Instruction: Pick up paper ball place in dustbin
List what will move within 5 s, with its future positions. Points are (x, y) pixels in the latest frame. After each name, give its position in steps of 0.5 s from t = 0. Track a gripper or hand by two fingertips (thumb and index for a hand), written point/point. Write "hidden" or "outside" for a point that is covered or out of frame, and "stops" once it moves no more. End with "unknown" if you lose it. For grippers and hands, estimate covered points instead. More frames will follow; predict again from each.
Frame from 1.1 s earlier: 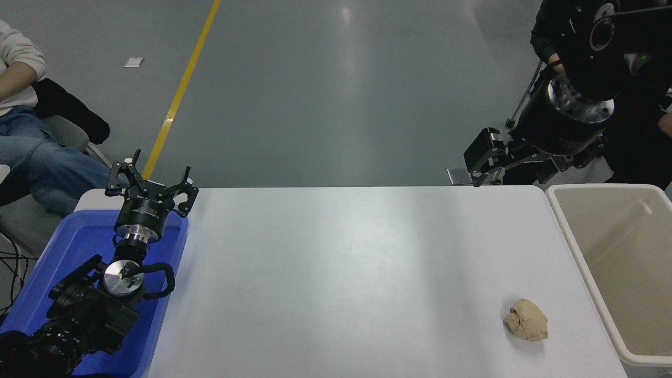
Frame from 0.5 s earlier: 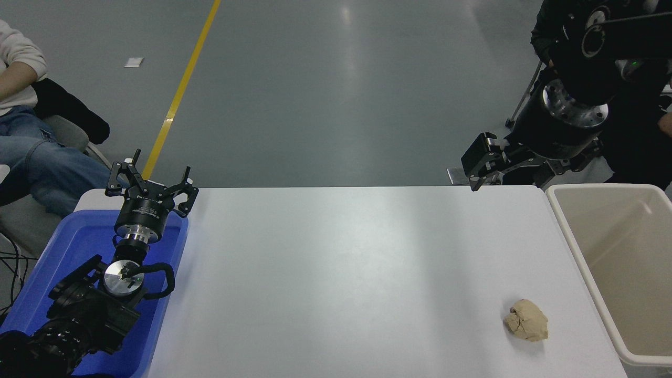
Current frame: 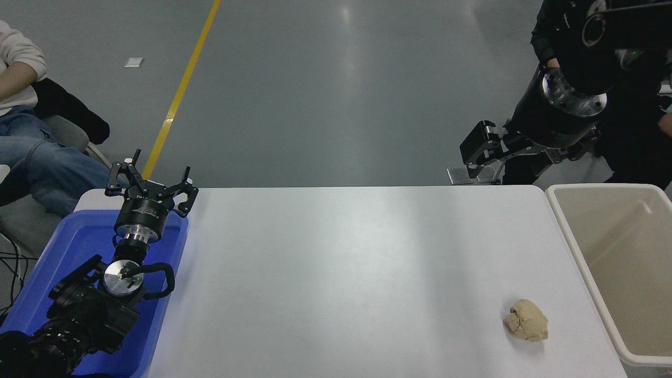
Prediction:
crumpled brown paper ball: (527, 320) (527, 320) (527, 320) (527, 320) (527, 320) (527, 320) (527, 320) (527, 320) (527, 320) (528, 319) (538, 305)
human hand on the left: outside outside (591, 68)/(598, 74) (595, 58)/(607, 71) (599, 59)/(611, 71) (600, 56)/(614, 72) (599, 55)/(614, 74) (598, 59)/(609, 73) stops
robot's right gripper: (475, 171)/(534, 169) (498, 146)/(555, 150) (556, 113)/(609, 131) (631, 141)/outside (604, 241)/(662, 257) (539, 279)/(588, 289) (511, 299)/(556, 310) (513, 304)/(558, 316) (508, 307)/(552, 320) (520, 320)/(531, 323) (534, 308)/(534, 308)

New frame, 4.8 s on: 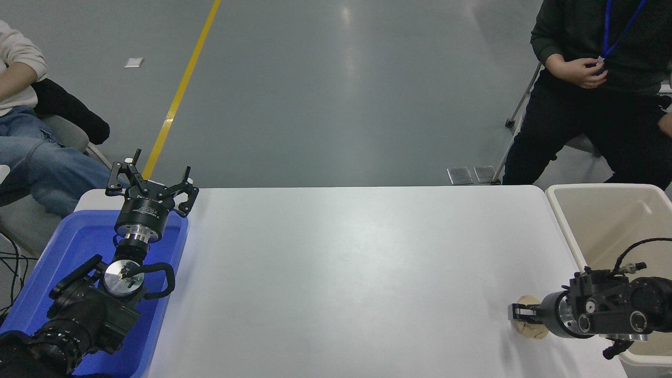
crumpled brown paper ball: (530, 317) (550, 283) (562, 167) (580, 127) hidden (670, 239) (667, 254) (661, 267) hidden hidden hidden
human hand on the left: (597, 60)/(607, 72) (598, 60)/(607, 69) (598, 62)/(611, 77) (600, 61)/(611, 80) (587, 77)/(592, 90) (579, 77)/(587, 83) (576, 79)/(587, 80) (595, 64)/(607, 69) (604, 60)/(616, 64) (593, 89)/(594, 95) (584, 125)/(579, 133)
robot's right gripper: (527, 318)/(527, 318) (547, 267)/(547, 267) (553, 170)/(553, 170) (568, 128)/(568, 128) (669, 125)/(669, 125) outside outside (665, 250)/outside (661, 232)/outside (651, 142)/(664, 183) (625, 50)/(600, 95)

